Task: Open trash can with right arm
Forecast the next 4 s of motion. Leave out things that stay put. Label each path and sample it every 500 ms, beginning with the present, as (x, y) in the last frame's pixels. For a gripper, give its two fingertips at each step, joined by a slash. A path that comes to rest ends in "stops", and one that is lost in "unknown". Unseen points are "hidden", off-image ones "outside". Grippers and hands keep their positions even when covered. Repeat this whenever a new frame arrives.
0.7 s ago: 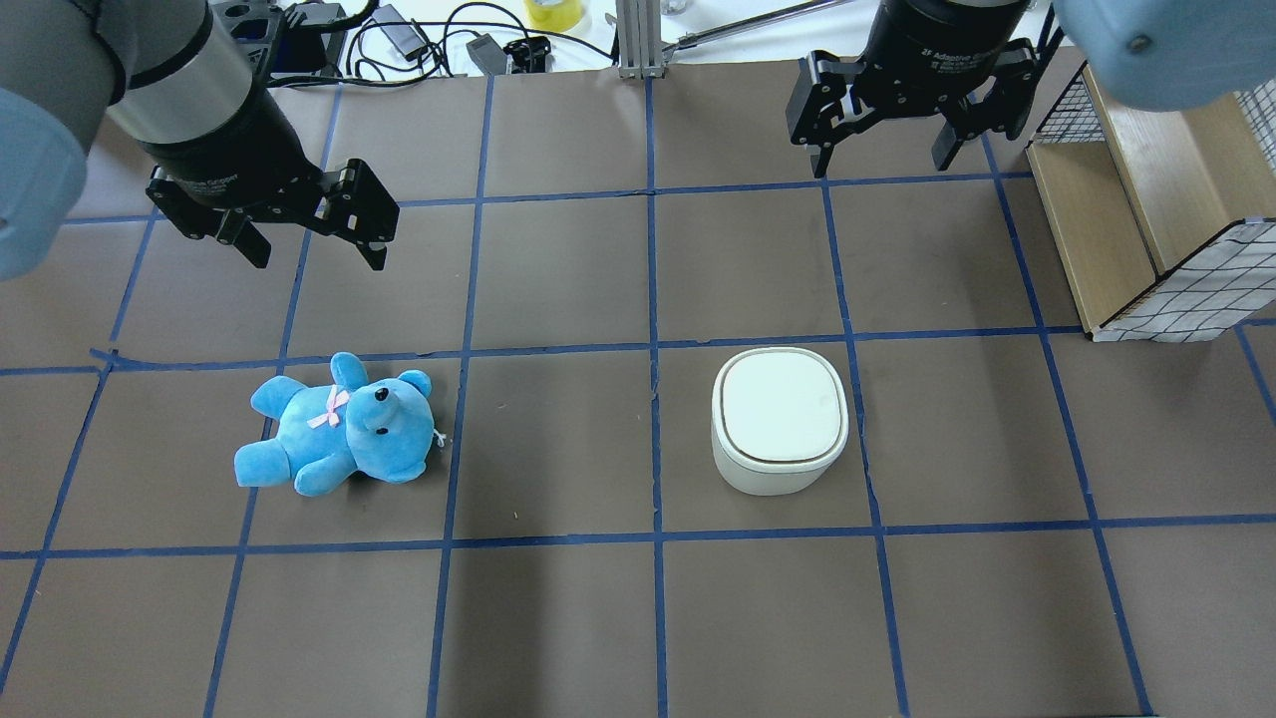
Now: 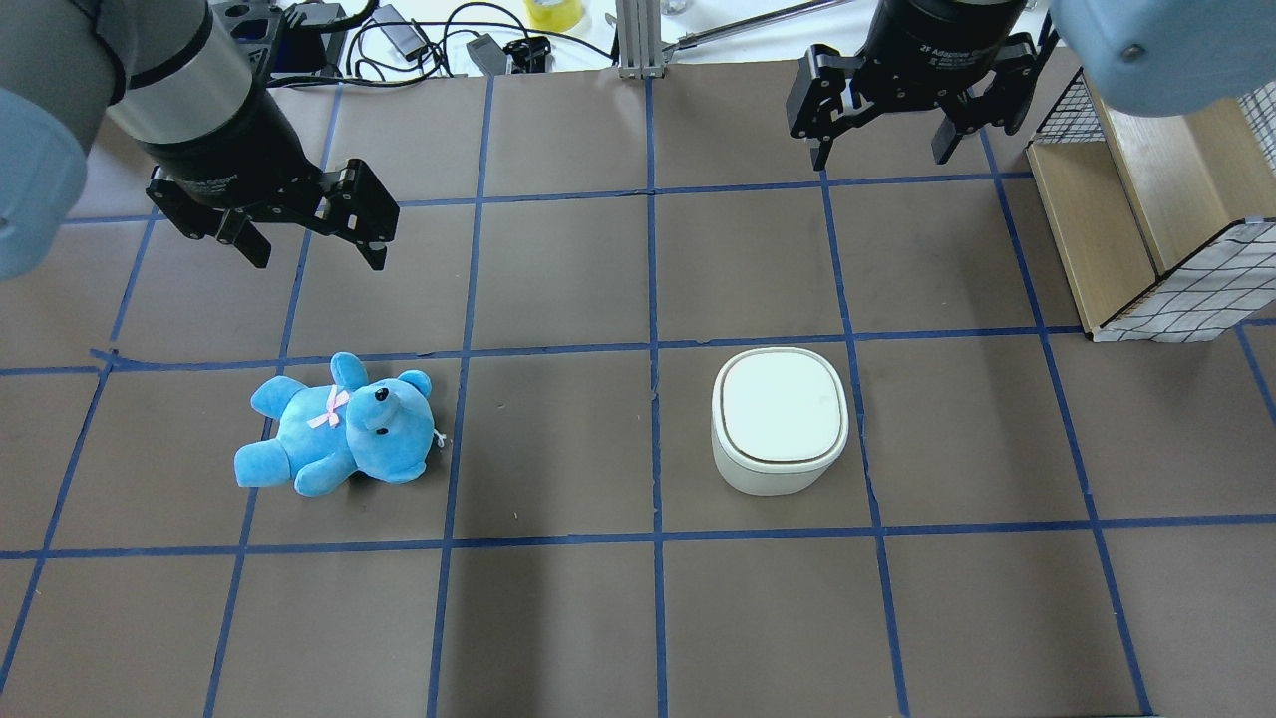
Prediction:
robot's right gripper: (821, 161)/(934, 156) (824, 218)/(884, 217) (799, 341)/(799, 341) (793, 398)/(793, 398) (792, 407)/(792, 407) (785, 363)/(798, 363) (768, 253)/(859, 250) (808, 188)/(922, 188) (811, 178)/(926, 178)

